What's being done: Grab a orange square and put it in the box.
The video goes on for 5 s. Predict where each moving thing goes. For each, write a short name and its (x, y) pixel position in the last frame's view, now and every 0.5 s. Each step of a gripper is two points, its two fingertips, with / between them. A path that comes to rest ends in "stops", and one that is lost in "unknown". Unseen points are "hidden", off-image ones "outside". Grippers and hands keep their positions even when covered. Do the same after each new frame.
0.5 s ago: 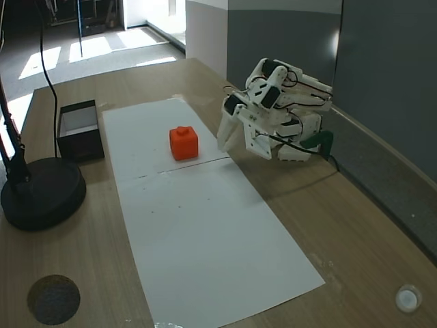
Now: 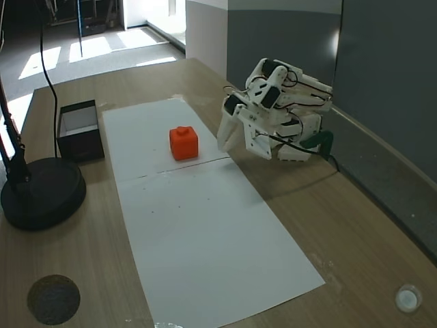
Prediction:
orange cube: (184, 143) (184, 143) (184, 143) (184, 143) (184, 143) (142, 116) (89, 83) (81, 103) (84, 113) (87, 123) (87, 123)
white robot gripper: (220, 149)/(224, 151) (198, 116)/(214, 129) (175, 83)/(204, 107) (167, 125)/(193, 135) (168, 138)/(189, 144) (130, 110)/(147, 119) (81, 73)/(94, 86) (72, 92)/(86, 107) (80, 82)/(96, 100) (129, 35)/(139, 43) (208, 23)/(211, 31)

